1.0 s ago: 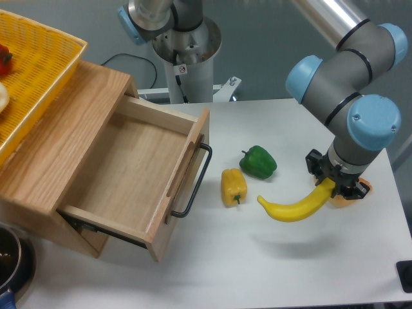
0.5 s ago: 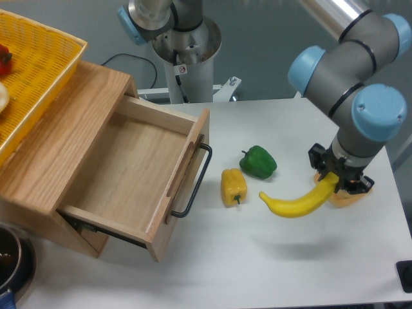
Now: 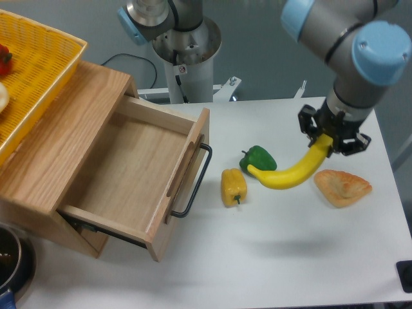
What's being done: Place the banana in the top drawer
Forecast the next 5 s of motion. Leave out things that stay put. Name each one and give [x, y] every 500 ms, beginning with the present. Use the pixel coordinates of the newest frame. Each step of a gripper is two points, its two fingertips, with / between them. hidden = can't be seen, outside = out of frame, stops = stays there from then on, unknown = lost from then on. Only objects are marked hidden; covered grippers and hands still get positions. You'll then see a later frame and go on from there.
yellow banana: [297, 171] [273, 156] [236, 148] [183, 147] [153, 162] [140, 173] [138, 176] [137, 178] [136, 181] [132, 182] [128, 181]
gripper: [322, 150]/[322, 150] [298, 122]/[298, 122] [256, 119]/[256, 119] [207, 119]/[207, 119] [176, 135]/[176, 135] [164, 147]/[164, 147] [165, 149]/[165, 149] [163, 152]/[162, 152] [163, 157]/[162, 156] [156, 156]/[155, 156] [151, 156]/[149, 156]

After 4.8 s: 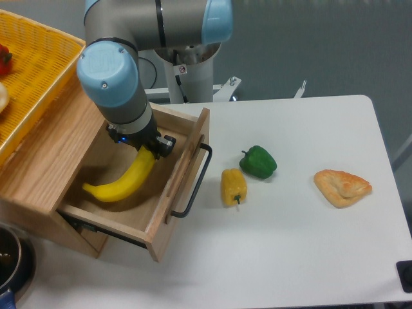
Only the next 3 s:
gripper: [152, 157]/[151, 157] [150, 157]/[149, 156] [156, 159]/[142, 154] [160, 161]/[139, 153] [167, 157]/[134, 146] [190, 145]/[149, 136] [221, 144]/[179, 134]

